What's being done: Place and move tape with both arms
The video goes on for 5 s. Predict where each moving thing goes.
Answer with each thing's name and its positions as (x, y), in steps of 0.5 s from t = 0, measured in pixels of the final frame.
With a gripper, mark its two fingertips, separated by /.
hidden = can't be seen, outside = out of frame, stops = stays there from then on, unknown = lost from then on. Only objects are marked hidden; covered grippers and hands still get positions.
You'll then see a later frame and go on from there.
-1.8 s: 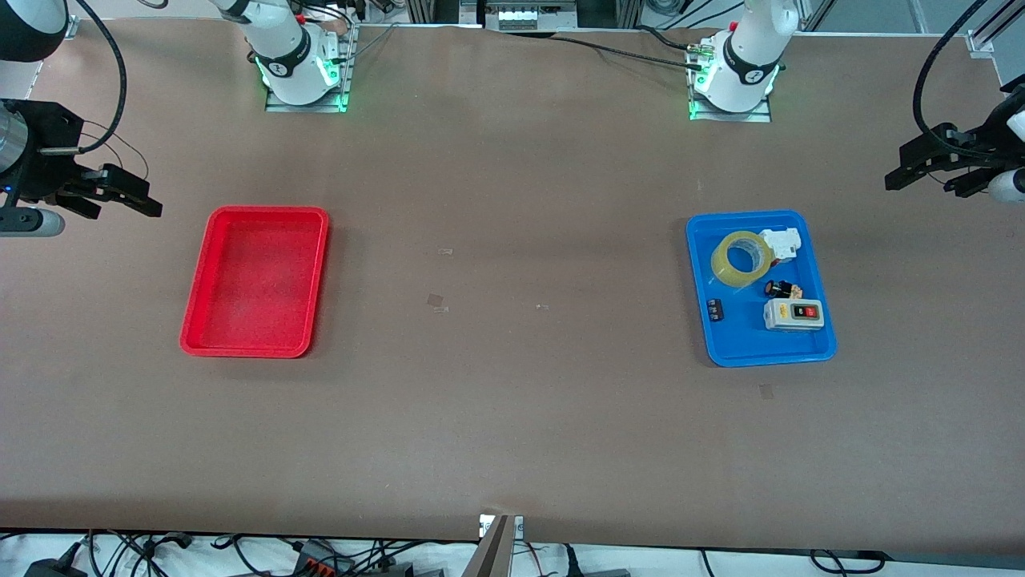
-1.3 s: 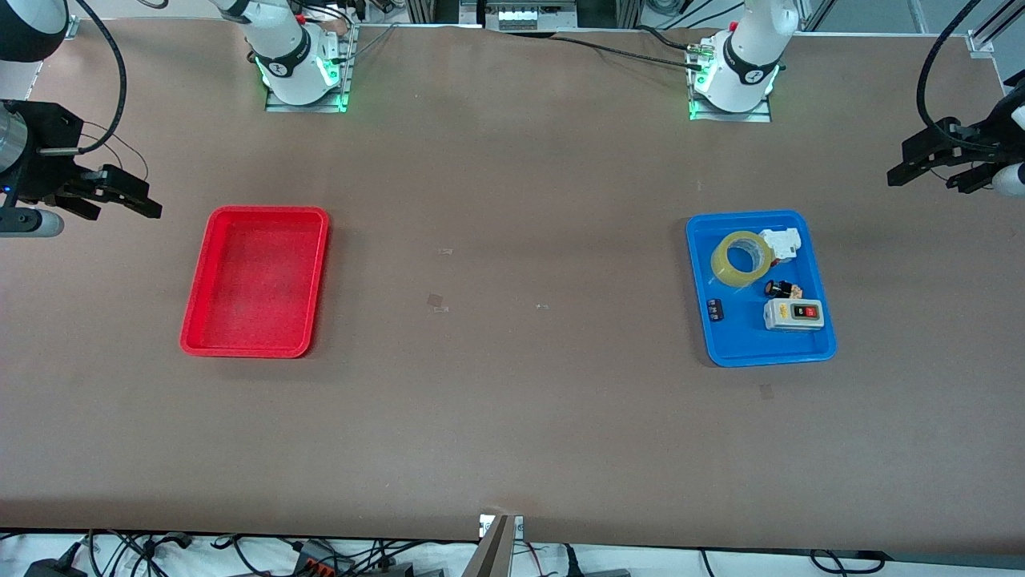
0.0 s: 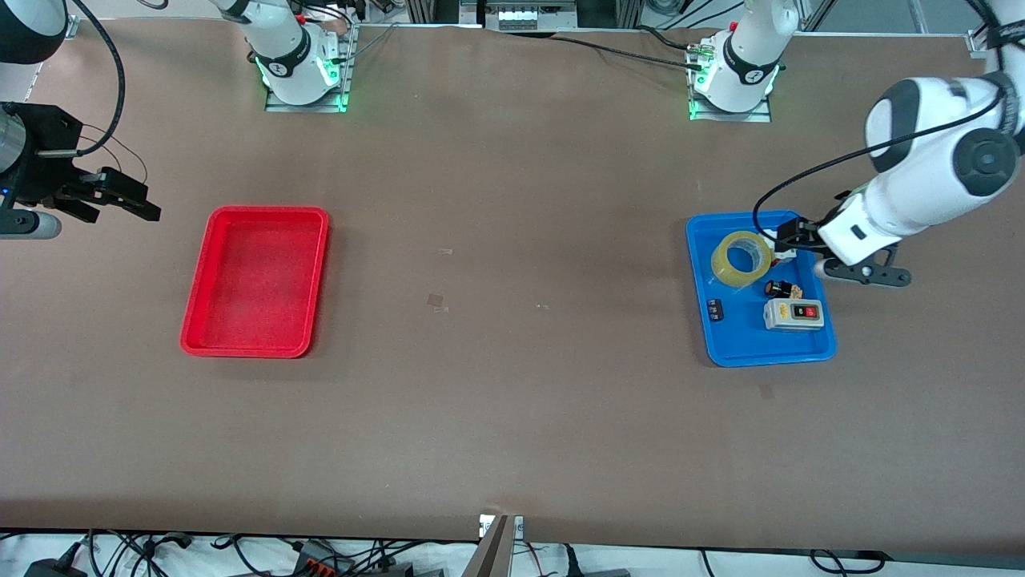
yellow tape roll: (740, 258) (740, 258) (739, 258) (736, 258) (746, 253) (695, 255) (589, 268) (512, 278) stops
robot's left gripper: (782, 245)/(830, 252) (756, 248)/(800, 258) (742, 250)/(782, 263) (747, 255)/(770, 263) (764, 254)/(772, 257) (740, 253)/(749, 254) (593, 261)/(602, 258) (520, 262)/(527, 259) (508, 273)/(531, 264) (581, 284)/(621, 260) (714, 275)/(758, 254)
robot's right gripper: (94, 214)/(152, 214) (92, 217)/(150, 217) (91, 217)/(149, 217) (91, 217)/(149, 217) (91, 217)/(149, 217) (92, 218)/(150, 217) (96, 222)/(154, 222) (105, 233)/(161, 234) (103, 235)/(157, 237) (141, 247)/(192, 248) (299, 277)/(345, 267)

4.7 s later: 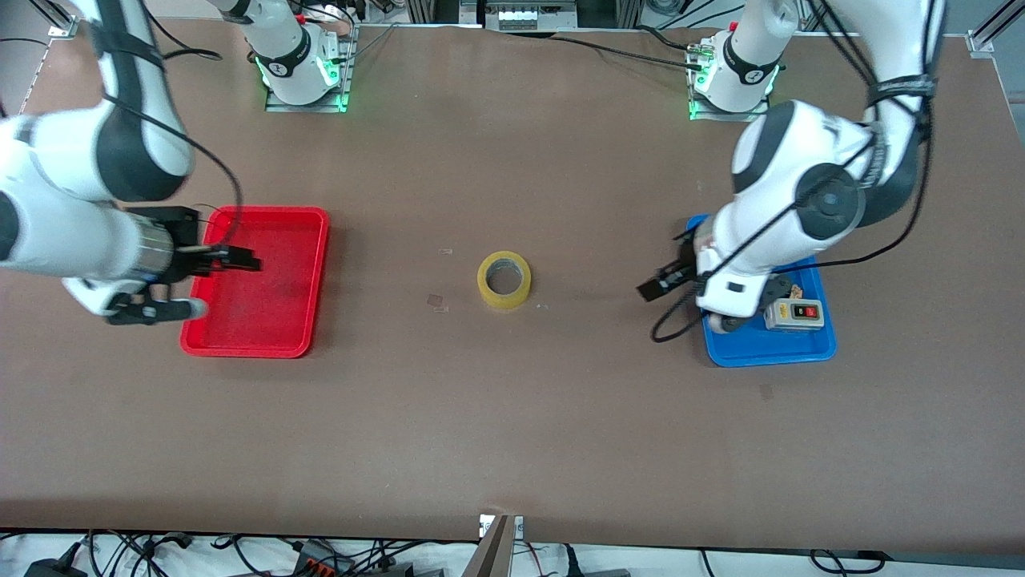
yellow tape roll: (505, 279) (505, 279) (505, 279) (505, 279) (504, 279) (491, 281) (395, 287) (298, 294) (250, 295) (253, 286) (260, 274)
robot's left gripper: (643, 288)/(683, 261) (777, 259)/(826, 244) (876, 204)/(937, 209) (882, 193)/(951, 203) (882, 187)/(950, 197) stops
robot's right gripper: (205, 271)/(253, 266) (371, 277)/(417, 267) (452, 282)/(495, 275) (465, 288)/(506, 283) (469, 287)/(505, 283) (476, 287)/(486, 286) (395, 295)/(407, 296) (247, 304)/(259, 305) (224, 296)/(235, 297) (230, 276)/(240, 279) (241, 273)/(250, 276)

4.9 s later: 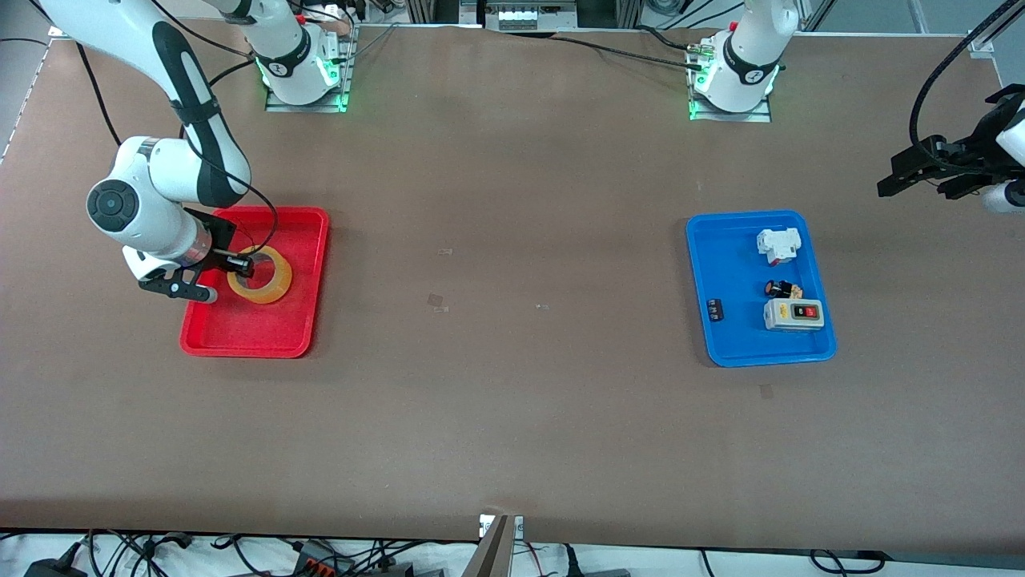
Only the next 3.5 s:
robot's right gripper: (240, 274)/(250, 276) (231, 275)/(255, 280) (178, 272)/(224, 281) (115, 266)/(171, 270) (98, 269)/(157, 273) (90, 268)/(149, 269) (103, 249)/(160, 250) (98, 240)/(157, 241)

